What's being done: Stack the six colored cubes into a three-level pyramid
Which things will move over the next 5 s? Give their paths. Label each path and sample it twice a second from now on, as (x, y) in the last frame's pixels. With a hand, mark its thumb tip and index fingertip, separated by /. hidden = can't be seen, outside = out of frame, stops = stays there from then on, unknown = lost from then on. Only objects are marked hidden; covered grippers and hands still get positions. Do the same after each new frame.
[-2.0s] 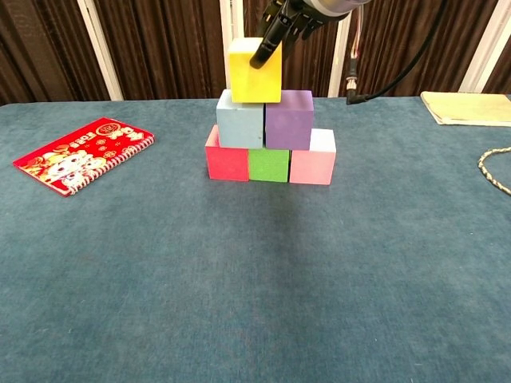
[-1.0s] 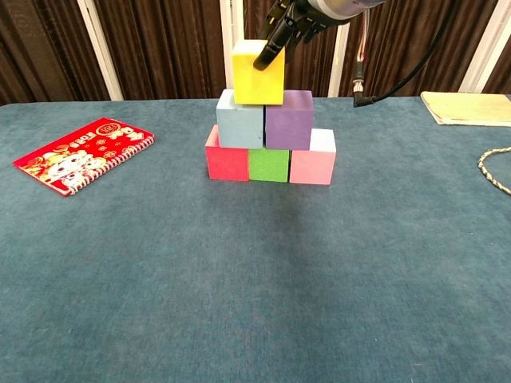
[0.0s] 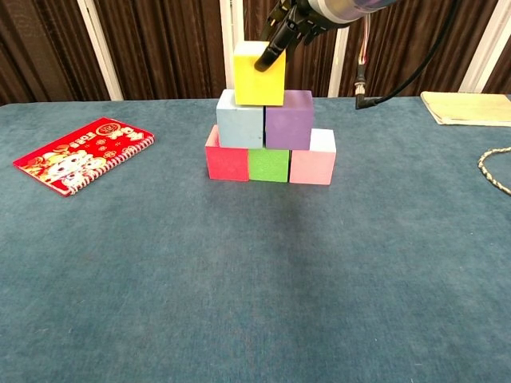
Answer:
black five-fingered robot hand: (259, 68)/(260, 45) (257, 68)/(258, 45) (258, 69)/(260, 46) (259, 71)/(260, 42) (259, 73)/(259, 39) (259, 74)/(258, 36) (265, 62)/(265, 25) (309, 25)/(304, 4) (371, 47)/(359, 9) (410, 121)/(392, 73) (406, 183)/(388, 137)

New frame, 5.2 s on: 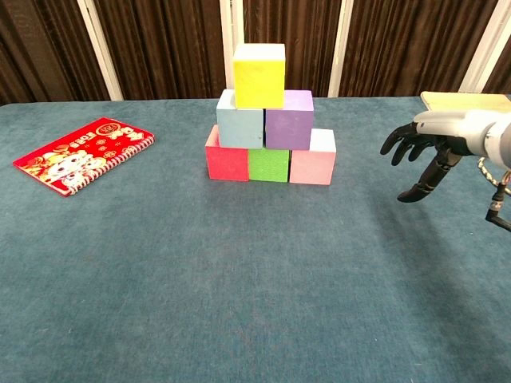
black five-fingered robot hand: (398, 199)/(382, 153) (385, 207)/(372, 163) (369, 206)/(358, 164) (354, 203)/(345, 163) (340, 205)/(334, 165) (334, 206)/(329, 168) (332, 204)/(328, 167) (346, 195)/(339, 155) (347, 178)/(340, 139) (343, 168)/(336, 128) (333, 162)/(327, 122)

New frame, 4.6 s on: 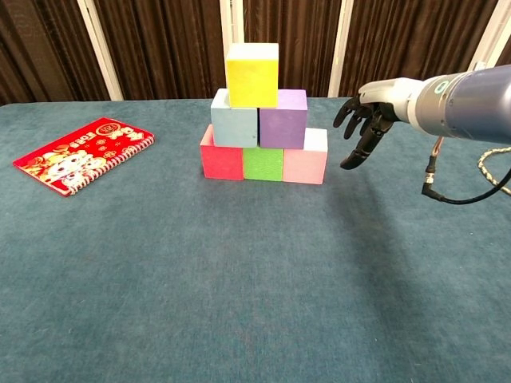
black five-fingered robot hand: (342, 166)/(335, 126) (331, 162)/(325, 122) (324, 161)/(318, 122) (319, 161)/(314, 123) (313, 160)/(309, 122) (309, 159)/(305, 122) (306, 160)/(302, 123) (322, 153)/(317, 114) (420, 109)/(414, 64) outside (493, 180)/(473, 124)

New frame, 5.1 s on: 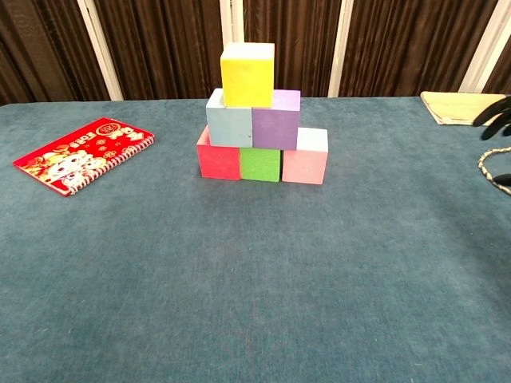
pink cube: (305, 156) (305, 156) (305, 156) (305, 156) (305, 156) (305, 156) (303, 156) (299, 155) (295, 155) stops
black five-fingered robot hand: (493, 180)/(473, 124) (418, 191)/(402, 140) (378, 199)/(366, 152) (358, 202)/(349, 158) (347, 199)/(340, 156) (338, 197)/(332, 155) (330, 197)/(326, 157) (324, 199)/(322, 159) (332, 196)/(328, 156) (394, 190)/(385, 142) (460, 186)/(445, 128)

